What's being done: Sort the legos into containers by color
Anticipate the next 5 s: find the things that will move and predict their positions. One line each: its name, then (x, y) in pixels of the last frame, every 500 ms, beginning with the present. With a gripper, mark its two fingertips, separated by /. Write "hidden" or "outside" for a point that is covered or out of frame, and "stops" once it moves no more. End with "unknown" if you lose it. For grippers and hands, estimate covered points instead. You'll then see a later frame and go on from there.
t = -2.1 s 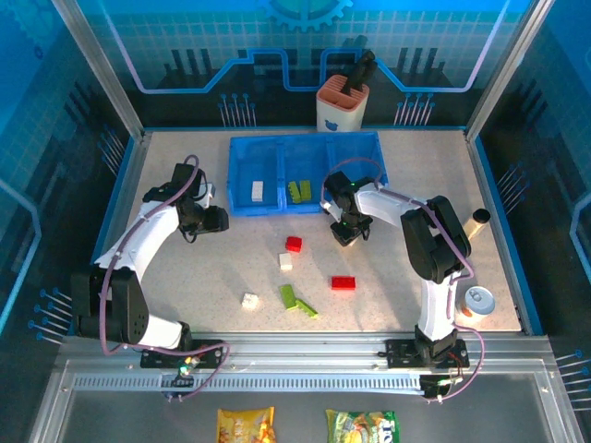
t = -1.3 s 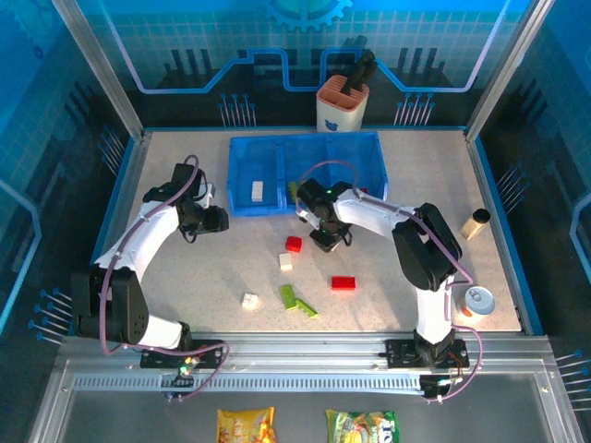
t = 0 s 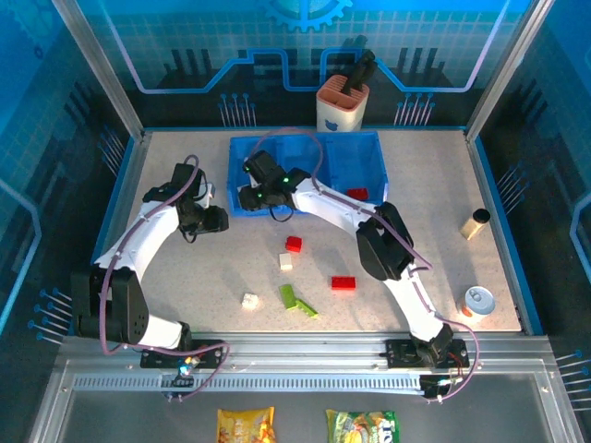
robot's right gripper: (245, 202)/(253, 200) (239, 192)/(247, 192) (239, 195)/(247, 196) (236, 194)/(249, 195) (236, 190)/(249, 191) (246, 197)/(261, 194) (279, 219)/(295, 214) (290, 235)/(312, 235) (286, 236)/(309, 239) (286, 244)/(305, 247) (287, 245)/(303, 247)

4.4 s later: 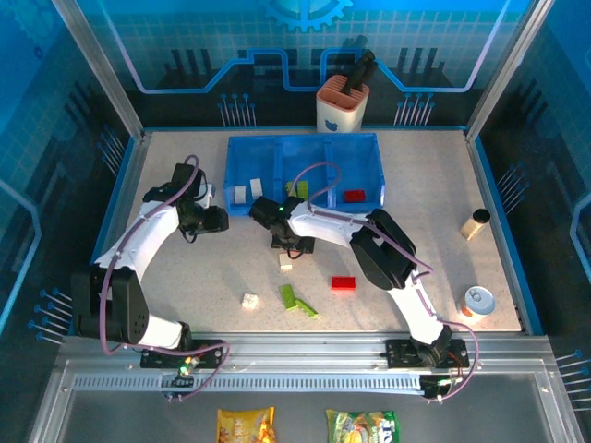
small red lego brick: (294, 244) hidden hidden hidden hidden hidden (353, 173) (353, 179) (353, 179) hidden (353, 179)
robot's left gripper: (209, 228)/(224, 226) (209, 228)/(224, 226) (209, 228)/(224, 226) (209, 228)/(224, 226) (209, 228)/(224, 226) (209, 228)/(224, 226) (209, 229)/(224, 227) (209, 229)/(224, 227) (209, 229)/(224, 227) (211, 230)/(226, 228) (238, 227)/(254, 225)
robot's right gripper: (286, 243)/(307, 246) (286, 245)/(303, 247) (288, 245)/(301, 246) (289, 236)/(303, 237) (322, 232)/(335, 230) (349, 198)/(363, 197) (345, 176)/(357, 175) (344, 182)/(357, 182) (346, 176)/(361, 175) (352, 184)/(369, 183) (361, 217)/(379, 216)

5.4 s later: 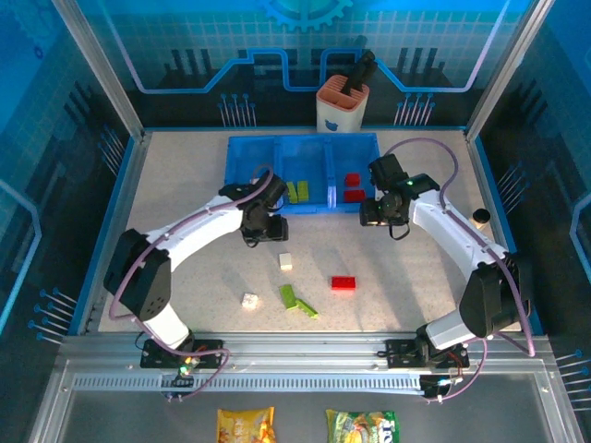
small white lego brick: (285, 261) (285, 261) (285, 261) (285, 261) (285, 261) (284, 259) hidden hidden (247, 185) (247, 176) (247, 171)
robot's left gripper: (263, 238)/(281, 237) (273, 253)/(292, 253) (278, 260)/(297, 259) (278, 263)/(293, 262) (278, 263)/(290, 263) (279, 260)/(290, 260) (273, 245)/(284, 245) (246, 219)/(257, 218) (244, 193)/(255, 192) (240, 175)/(251, 175) (240, 172)/(251, 172)
robot's right gripper: (367, 219)/(385, 219) (368, 220)/(385, 219) (369, 220)/(387, 220) (369, 220)/(387, 220) (370, 221)/(388, 220) (372, 220)/(390, 219) (374, 220)/(392, 220) (374, 222)/(392, 222) (376, 223)/(394, 223) (377, 228)/(395, 228) (378, 231)/(395, 231)

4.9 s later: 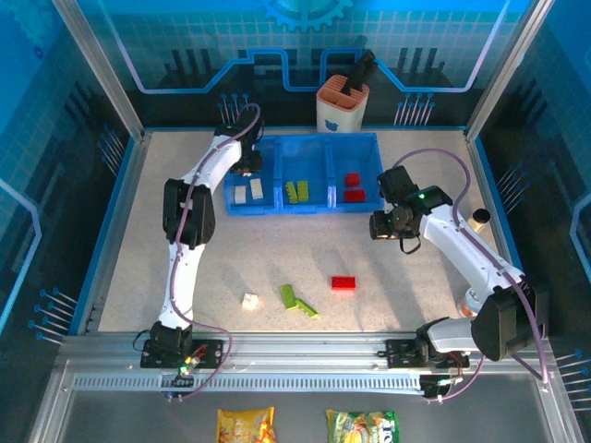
long red lego brick: (344, 282) (344, 282) (344, 282) (344, 282) (344, 282) (344, 282) (344, 282) (344, 282) (344, 282) (344, 266) (346, 236)
robot's left gripper: (240, 170)/(251, 170) (240, 171)/(252, 172) (237, 175)/(250, 175) (227, 204)/(241, 203) (212, 220)/(226, 220) (212, 230)/(226, 230) stops
robot's right gripper: (378, 231)/(395, 231) (378, 231)/(396, 230) (374, 232)/(392, 231) (358, 246)/(376, 244) (335, 261)/(357, 257) (329, 275)/(356, 272) (332, 283)/(360, 283) (332, 283)/(356, 284) (333, 283)/(355, 284) (331, 276)/(351, 276) (334, 234)/(355, 234)

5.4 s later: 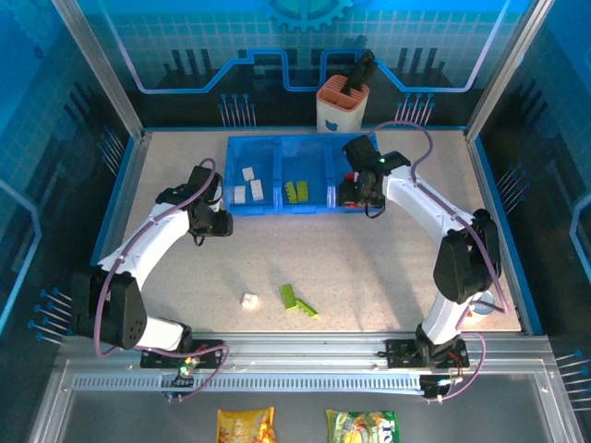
long red lego brick: (356, 202) (352, 177) (350, 168) stops
robot's left gripper: (212, 229)/(226, 229) (211, 231)/(226, 231) (212, 230)/(226, 230) (212, 230)/(226, 231) (213, 231)/(227, 231) (218, 232)/(232, 232) (239, 247)/(254, 248) (243, 285)/(258, 286) (242, 300)/(258, 301) stops
robot's right gripper: (346, 202)/(366, 203) (343, 177)/(361, 178) (339, 167)/(357, 167) (339, 169)/(357, 168) (339, 166)/(358, 166) (342, 152)/(364, 152) (353, 169)/(377, 169) (363, 211)/(387, 211) (366, 223)/(390, 222) (363, 226)/(387, 225) (363, 227)/(386, 226)

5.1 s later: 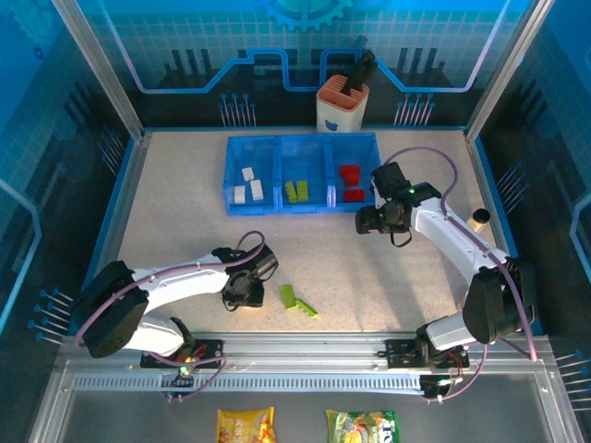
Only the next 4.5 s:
small white lego brick: (249, 301) hidden hidden hidden hidden hidden (265, 173) stops
robot's left gripper: (243, 301)/(255, 301) (250, 283)/(262, 284) (254, 242)/(266, 242) (248, 205)/(260, 204) (252, 181)/(263, 181) (253, 172)/(263, 171) (256, 175)/(268, 174) (253, 169)/(265, 168) (238, 188)/(251, 187) (219, 216)/(233, 215)
robot's right gripper: (363, 227)/(386, 226) (361, 233)/(385, 231) (367, 242)/(390, 241) (372, 249)/(397, 248) (376, 250)/(401, 249) (377, 252)/(402, 251) (377, 252)/(402, 250) (368, 249)/(393, 246) (350, 252)/(374, 247) (321, 272)/(342, 262)

